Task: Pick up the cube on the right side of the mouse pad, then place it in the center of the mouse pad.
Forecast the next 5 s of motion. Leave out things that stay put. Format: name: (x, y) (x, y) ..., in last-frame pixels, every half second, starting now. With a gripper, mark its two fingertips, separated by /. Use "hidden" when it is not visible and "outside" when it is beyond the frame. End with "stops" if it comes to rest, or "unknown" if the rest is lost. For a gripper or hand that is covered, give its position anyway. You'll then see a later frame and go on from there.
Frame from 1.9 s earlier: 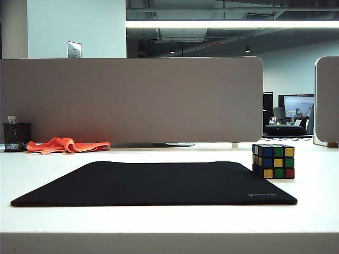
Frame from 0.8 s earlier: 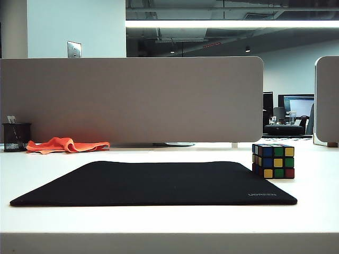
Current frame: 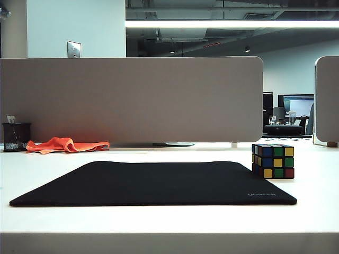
Rubik's cube: (273, 161) (273, 161) (273, 161) (273, 161) (273, 161) (273, 161) (273, 160) (257, 109) (197, 58) (171, 127) (168, 154)
left gripper: (10, 13)/(5, 17) (24, 16)/(11, 22) (36, 13)/(14, 25) (41, 10)/(15, 26) (42, 8)/(15, 26) (42, 8)/(15, 26) (40, 13)/(14, 30) (40, 13)/(15, 30) (44, 11)/(19, 29) stops
right gripper: outside outside (260, 30)/(299, 44) (259, 91)/(301, 99) (258, 139)/(300, 142) (254, 153)/(296, 156) (257, 155)/(292, 155) (244, 101)/(276, 100) (185, 48)/(215, 55) (158, 122)/(189, 120) (155, 148)/(185, 147)

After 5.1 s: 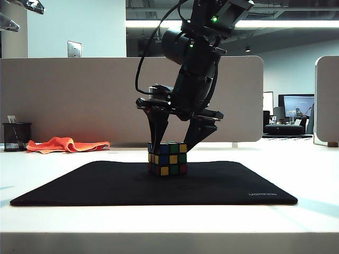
left gripper: (44, 12)/(19, 29) (30, 14)/(18, 22) outside outside outside outside outside outside outside outside outside
right gripper: (154, 153)/(184, 152) (197, 65)/(223, 71) (246, 3)/(269, 19) (299, 0)/(317, 22) outside outside outside outside outside outside outside

